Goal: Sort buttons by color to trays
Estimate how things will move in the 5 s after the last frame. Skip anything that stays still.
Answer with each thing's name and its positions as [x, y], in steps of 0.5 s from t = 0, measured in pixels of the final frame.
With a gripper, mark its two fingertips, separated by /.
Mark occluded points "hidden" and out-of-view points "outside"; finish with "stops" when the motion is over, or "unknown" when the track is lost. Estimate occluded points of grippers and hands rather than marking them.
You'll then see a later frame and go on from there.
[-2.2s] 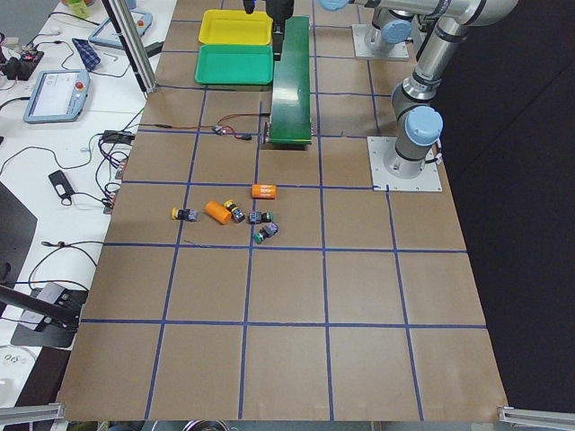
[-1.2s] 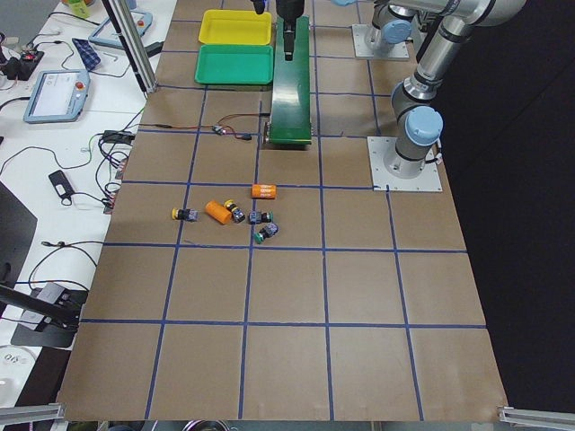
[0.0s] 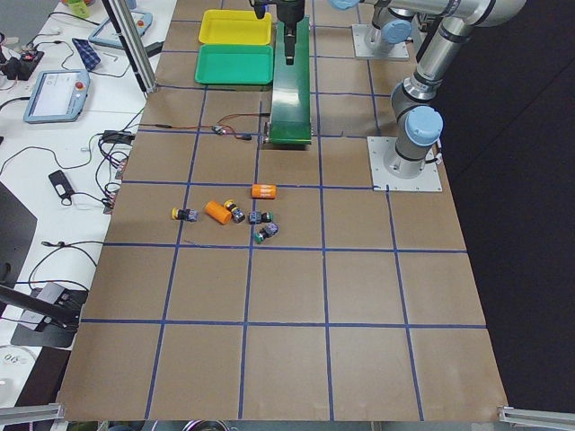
orange cylinder with white print: [263, 191] [263, 191] [263, 191] [263, 187] [264, 172] [268, 154] [280, 132] [290, 112] hidden hidden hidden
robot's left gripper: [279, 79]/[280, 61] [261, 138]/[263, 118] [259, 179]/[261, 158] [260, 196]/[263, 176] [261, 193]/[263, 182] [261, 154]/[267, 145] [277, 120]/[287, 114] [284, 115]/[295, 110] [276, 115]/[295, 105] [250, 144]/[266, 127] [215, 186]/[228, 165]

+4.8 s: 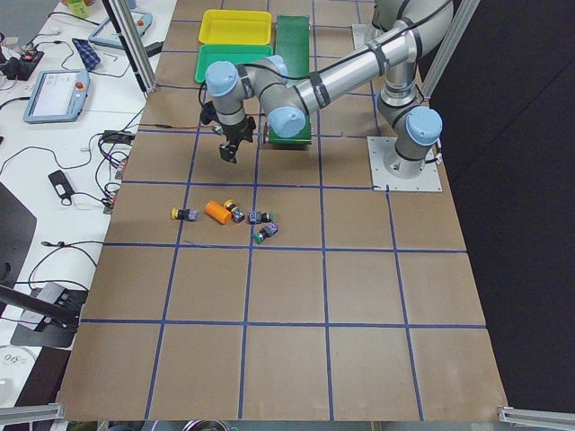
orange cylinder with white print: hidden hidden [289, 99] [290, 96] [290, 92] hidden hidden hidden [291, 80] stops
plain orange cylinder: [217, 212] [217, 212] [218, 212] [219, 212] [228, 181] [248, 147] [272, 119] [281, 116] [290, 114] [292, 111] [293, 107]
robot's left gripper: [227, 173]/[240, 153] [206, 203]/[218, 182] [215, 218]/[224, 197] [217, 219]/[223, 204] [218, 203]/[224, 192] [244, 150]/[254, 141] [273, 117]/[284, 112] [281, 120]/[292, 117] [271, 116]/[293, 110] [256, 152]/[277, 139] [249, 201]/[265, 181]

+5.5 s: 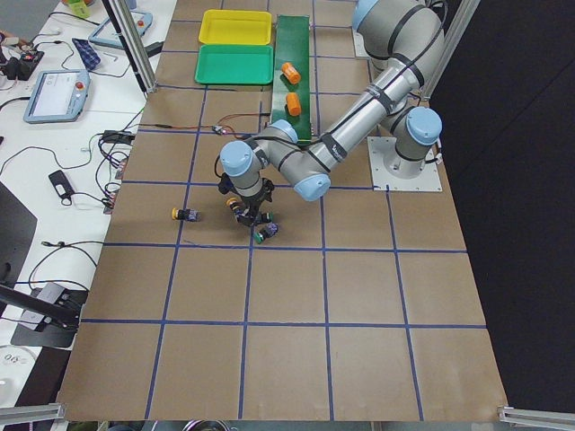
orange cylinder with white print: [290, 73] [290, 70] [290, 68] [290, 66] [290, 63] [290, 61] [291, 58] hidden hidden hidden hidden
plain orange cylinder: [293, 104] [292, 101] [291, 98] [291, 96] [291, 93] [291, 92] hidden hidden [292, 83] [292, 80] [291, 77]
green push button: [266, 233] [266, 233] [266, 233] [266, 230] [267, 227] [268, 206] [272, 157] [278, 139] [283, 121] hidden hidden
robot's left gripper: [256, 222]/[269, 200] [256, 237]/[275, 219] [256, 242]/[275, 225] [261, 241]/[280, 224] [262, 239]/[279, 224] [271, 208]/[282, 190] [278, 154]/[282, 136] [284, 130]/[287, 115] [289, 127]/[290, 110] [281, 124]/[283, 105] [265, 157]/[268, 136]

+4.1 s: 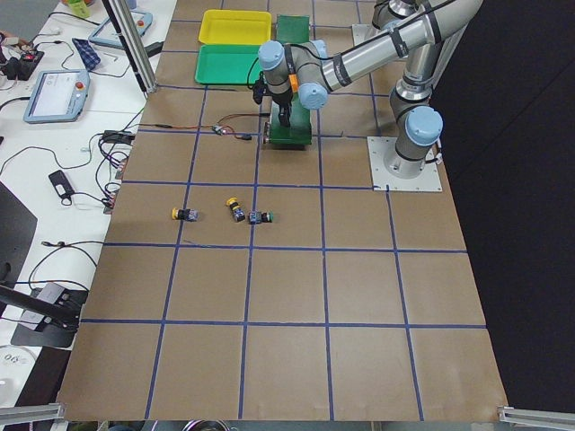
orange cylinder with white print: hidden hidden [291, 47] [291, 45] [291, 43] [291, 40] hidden hidden hidden [291, 31] [291, 28]
plain orange cylinder: [292, 83] [292, 79] [291, 76] [291, 73] [292, 70] [292, 67] hidden hidden hidden hidden hidden
green push button: [285, 117] hidden hidden hidden hidden [287, 104] [287, 102] [287, 98] [287, 96] hidden hidden
green push button: [261, 217] [261, 217] [261, 217] [261, 216] [261, 214] [261, 212] [268, 172] [277, 122] [280, 116] stops
robot's left gripper: [288, 126]/[290, 108] [276, 126]/[278, 106] [261, 171]/[264, 150] [262, 214]/[265, 191] [262, 228]/[263, 205] [262, 223]/[264, 211] [267, 172]/[267, 163] [279, 121]/[279, 112] [284, 123]/[284, 115] [270, 125]/[272, 107] [231, 167]/[232, 147]
robot's right gripper: outside outside outside outside outside outside outside outside [295, 25]/[296, 14] [300, 39]/[298, 27] [302, 39]/[296, 27]

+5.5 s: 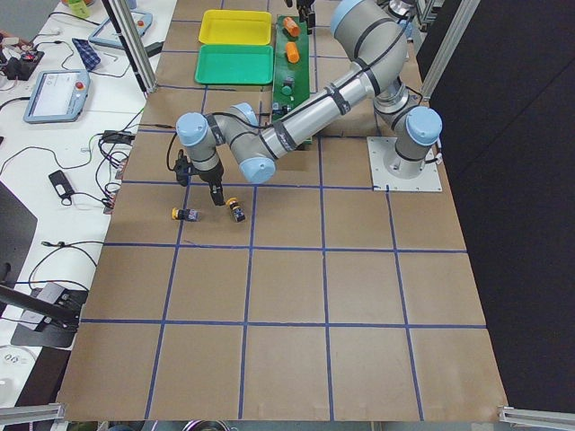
orange cylinder with white print: [291, 26] [291, 24] [290, 22] [290, 20] [291, 18] [291, 17] [292, 16] hidden hidden hidden [279, 7]
plain orange cylinder: [292, 52] [292, 50] [292, 47] [292, 45] [292, 42] [292, 40] [292, 38] [292, 35] [292, 33] stops
green push button: [287, 86] [287, 83] [287, 80] hidden hidden hidden hidden hidden hidden hidden [288, 58]
green push button: [281, 109] [282, 105] [282, 101] hidden hidden hidden hidden hidden hidden hidden [283, 79]
yellow push button: [235, 209] [235, 209] [235, 209] [244, 193] [260, 161] [273, 136] [281, 122] [284, 117] [285, 117] [285, 114] [286, 109]
robot's left gripper: [222, 201]/[220, 180] [230, 218]/[226, 197] [234, 221]/[230, 200] [242, 222]/[238, 203] [255, 190]/[253, 172] [279, 146]/[279, 128] [283, 129]/[286, 113] [285, 126]/[288, 109] [276, 127]/[280, 109] [238, 172]/[246, 151] [194, 203]/[204, 182]
robot's right gripper: [308, 37]/[301, 26] [311, 36]/[303, 26] [311, 37]/[300, 27] [310, 34]/[293, 27] [306, 27]/[287, 24] [307, 28]/[288, 26] [308, 33]/[289, 31] [307, 35]/[288, 35] stops

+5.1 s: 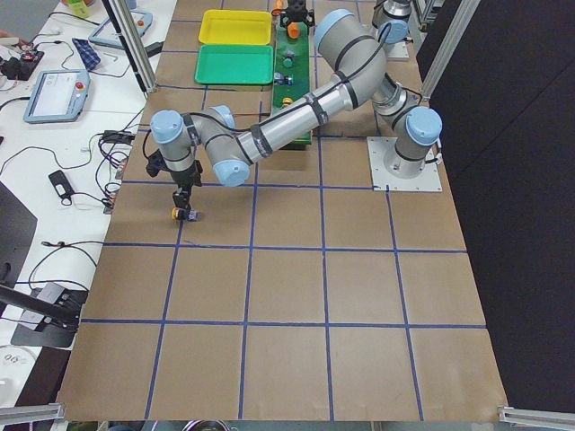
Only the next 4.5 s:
plain orange cylinder: [293, 29] [293, 27] [293, 26] hidden hidden hidden hidden hidden hidden [286, 8]
green push button: [283, 79] [283, 77] [283, 74] [283, 72] [284, 70] [284, 67] hidden hidden hidden [284, 57]
yellow push button: [286, 109] [286, 106] [286, 103] hidden hidden hidden hidden hidden hidden [287, 83]
yellow push button: [184, 215] [184, 215] [185, 213] [201, 194] [216, 175] [233, 156] [266, 131] [286, 115] stops
robot's left gripper: [191, 206]/[200, 185] [184, 218]/[194, 197] [189, 223]/[198, 201] [188, 222]/[195, 208] [207, 202]/[210, 193] [243, 156]/[246, 147] [281, 124]/[282, 116] [289, 122]/[290, 112] [276, 107]/[279, 89] [268, 75]/[272, 57]
robot's right gripper: [307, 37]/[288, 38] [306, 41]/[288, 41] [303, 41]/[285, 40] [299, 42]/[281, 40] [300, 43]/[282, 41] [301, 44]/[283, 42] [301, 44]/[283, 42] [299, 45]/[284, 43] [295, 45]/[287, 44] [280, 41]/[272, 40]

